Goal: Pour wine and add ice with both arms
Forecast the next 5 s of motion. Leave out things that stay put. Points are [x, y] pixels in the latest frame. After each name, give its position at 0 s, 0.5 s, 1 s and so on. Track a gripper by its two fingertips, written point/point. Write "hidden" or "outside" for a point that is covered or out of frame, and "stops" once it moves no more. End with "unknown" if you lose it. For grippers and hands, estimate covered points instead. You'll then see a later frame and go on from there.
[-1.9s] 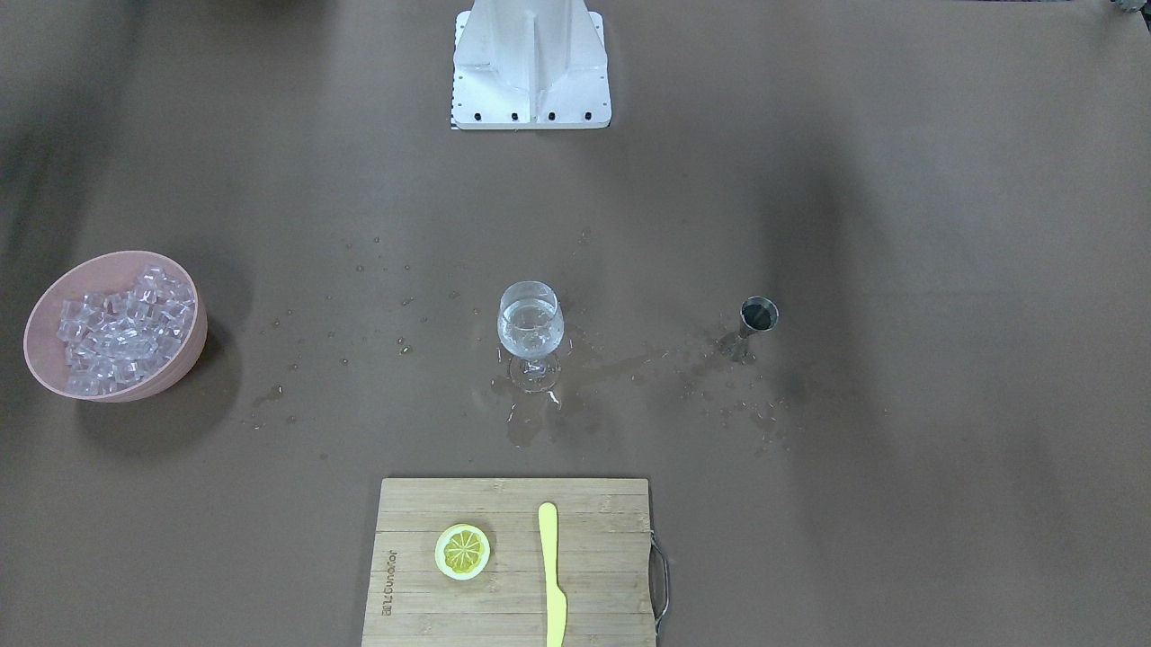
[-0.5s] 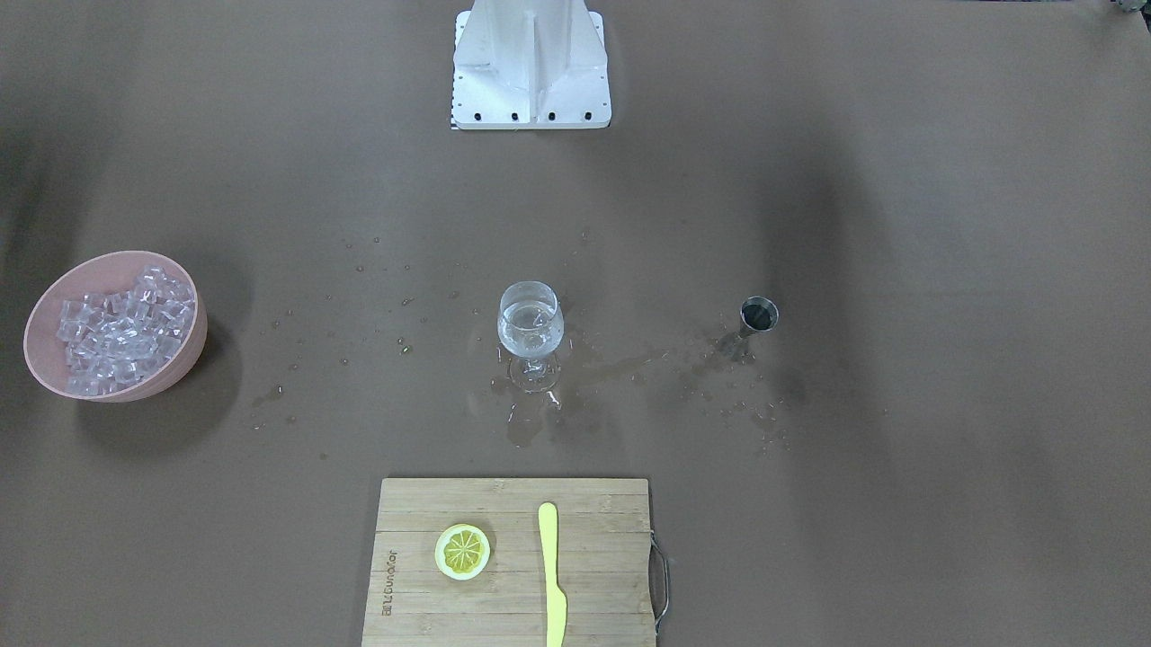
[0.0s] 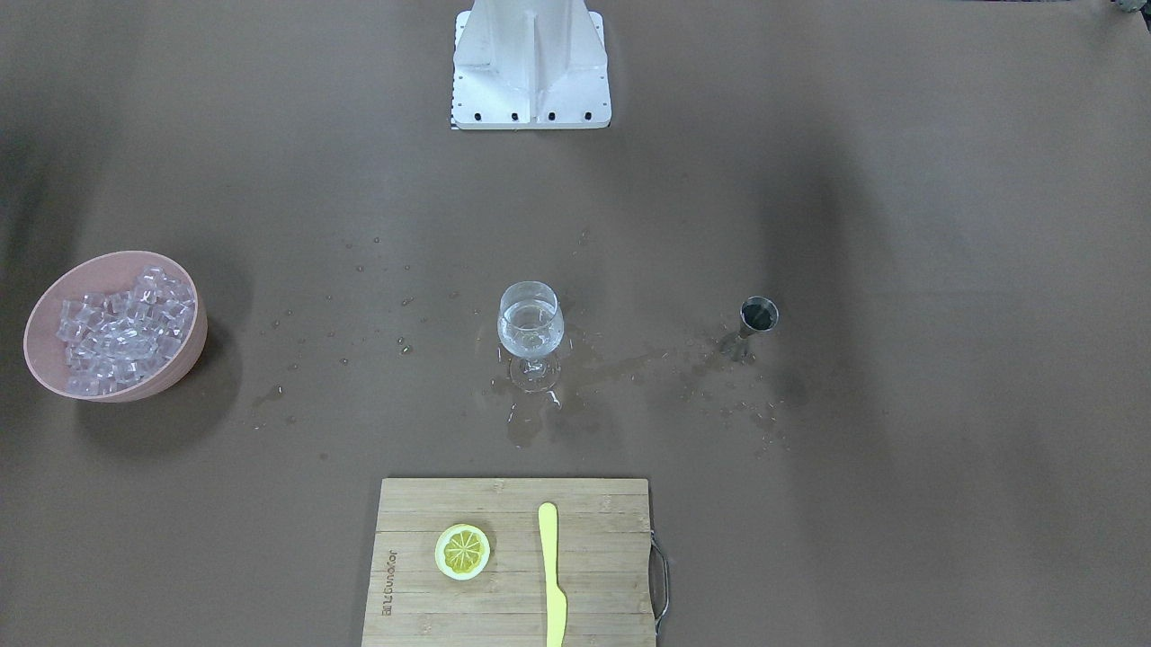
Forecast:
robot's left gripper: outside outside outside outside [1149, 268]/[1072, 263] [947, 230]/[877, 235] [805, 206]/[740, 216] [767, 205]/[704, 217] [753, 222]/[695, 238] [756, 247]/[700, 265] [751, 267]/[695, 286]

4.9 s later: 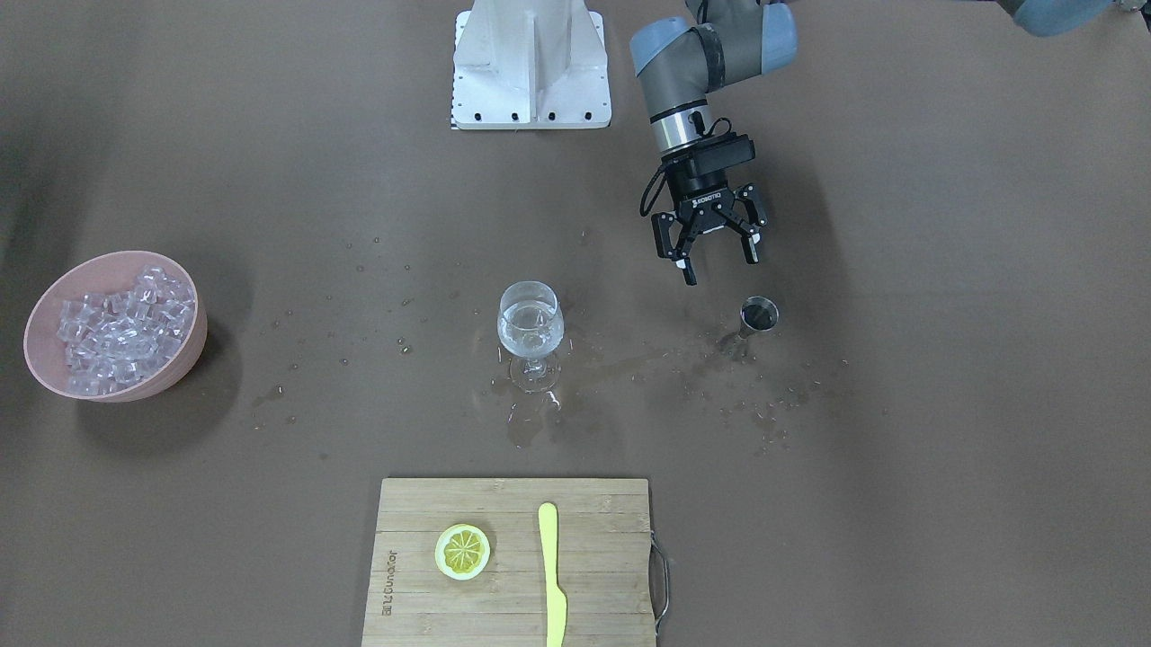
steel jigger: [750, 329] [750, 329] [750, 329] [750, 329] [750, 329] [750, 329] [750, 329] [750, 329] [742, 318] [730, 300] [717, 282]
robot's left gripper: [751, 264]/[694, 283] [762, 281]/[705, 302] [771, 302]/[714, 325] [772, 326]/[718, 350] [772, 337]/[724, 358] [773, 342]/[733, 359] [780, 344]/[744, 359] [777, 345]/[746, 359] [767, 347]/[746, 356] [753, 336]/[738, 341] [733, 311]/[716, 315]

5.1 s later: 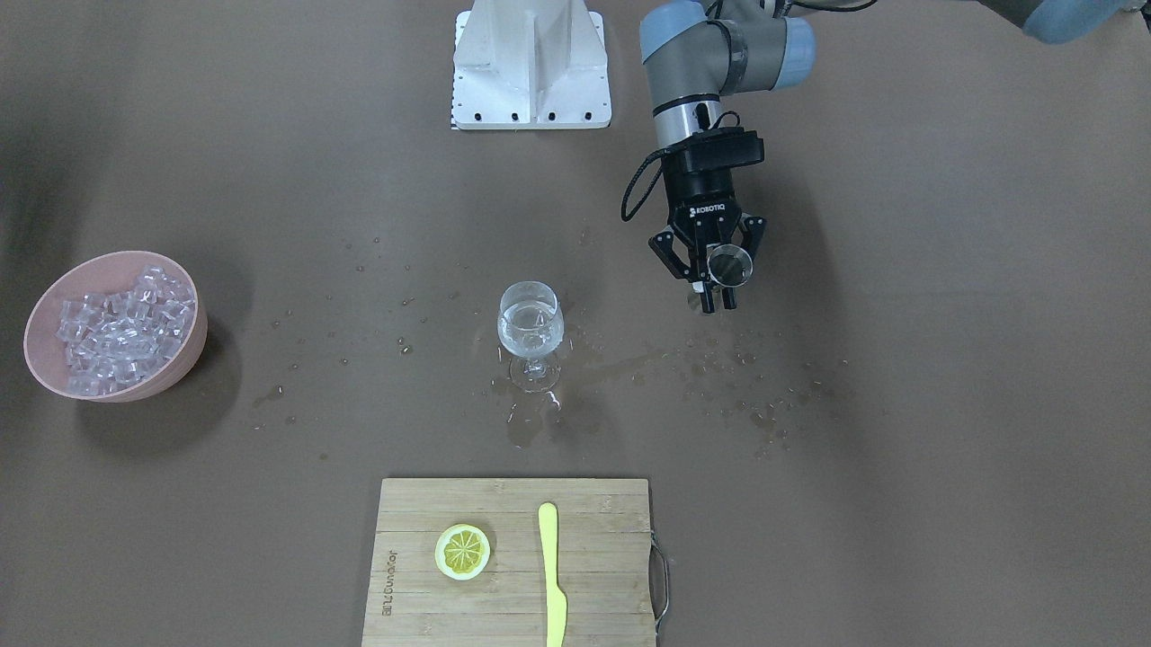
steel jigger: [716, 280] [706, 277] [695, 275] [678, 270] [657, 266] [639, 266] [620, 266] [603, 259] [589, 249] [578, 242] [572, 241]
robot's left gripper: [730, 310]/[712, 313] [715, 311]/[697, 313] [703, 310]/[685, 310] [677, 304]/[658, 301] [662, 300]/[643, 296] [640, 301]/[621, 297] [624, 296]/[605, 293] [613, 288]/[595, 285] [600, 276]/[583, 273] [592, 267]/[576, 263] [587, 266]/[571, 263]

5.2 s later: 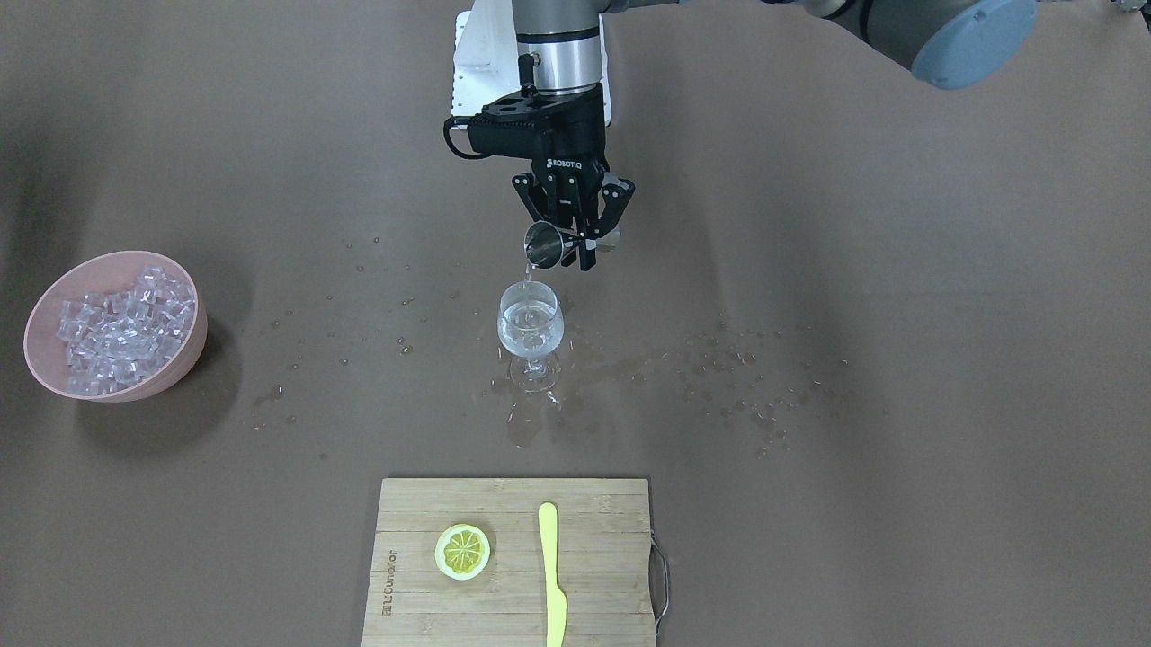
steel jigger: [570, 241] [579, 235] [587, 230] [592, 232] [596, 234] [600, 236] [597, 237] [593, 238] [591, 238] [604, 230] [696, 275]
robot's left gripper: [587, 267]/[571, 263] [597, 263]/[583, 259] [607, 254]/[593, 251] [617, 253]/[604, 249] [630, 257]/[619, 253] [619, 265]/[609, 261] [621, 268]/[613, 263] [623, 267]/[614, 263] [613, 264]/[602, 261] [632, 261]/[619, 258] [708, 298]/[690, 295]

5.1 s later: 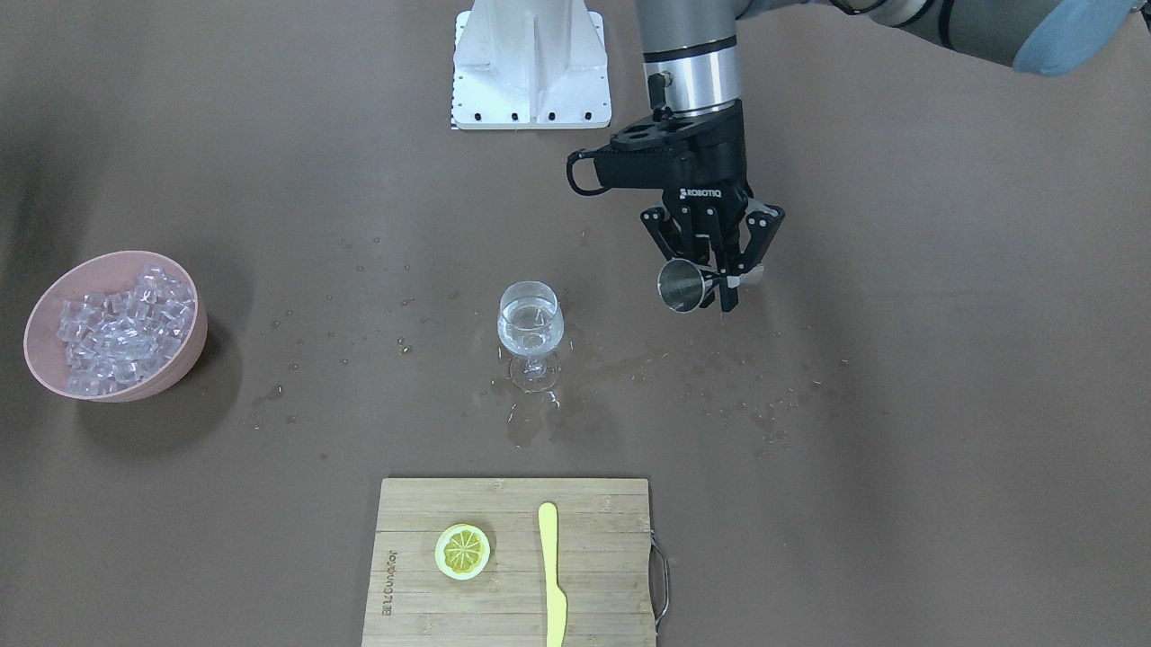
steel jigger: [707, 280] [784, 310] [860, 315] [935, 317] [983, 322] [999, 329] [986, 323] [960, 320] [927, 325] [894, 330] [864, 333]
robot's left gripper: [719, 304]/[700, 300] [816, 343]/[795, 340] [903, 344]/[881, 342] [933, 345]/[914, 342] [991, 353]/[973, 353] [1006, 361]/[991, 362] [983, 355]/[969, 357] [979, 357]/[964, 361] [940, 364]/[925, 367] [899, 360]/[883, 363] [863, 362]/[847, 363]

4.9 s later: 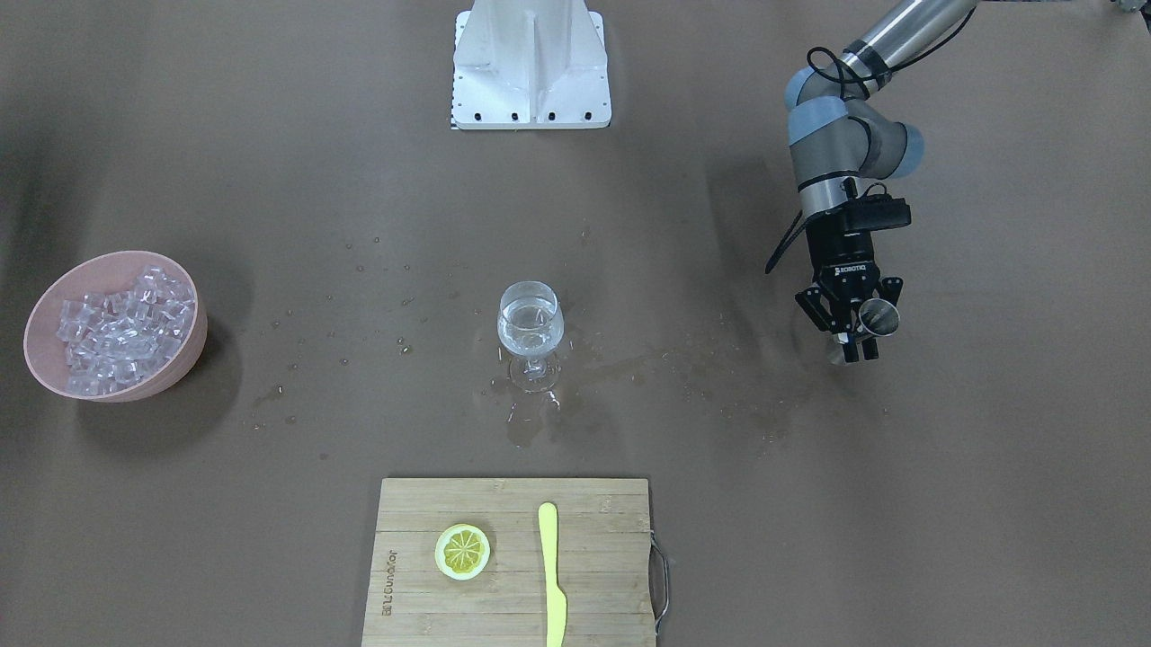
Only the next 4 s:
robot's left gripper: [865, 361]/[849, 363] [857, 362]/[842, 364] [854, 363]/[839, 365] [853, 364]/[838, 366] [853, 364]/[837, 366] [858, 363]/[833, 366] [874, 353]/[819, 359] [885, 333]/[823, 338] [886, 302]/[825, 302]

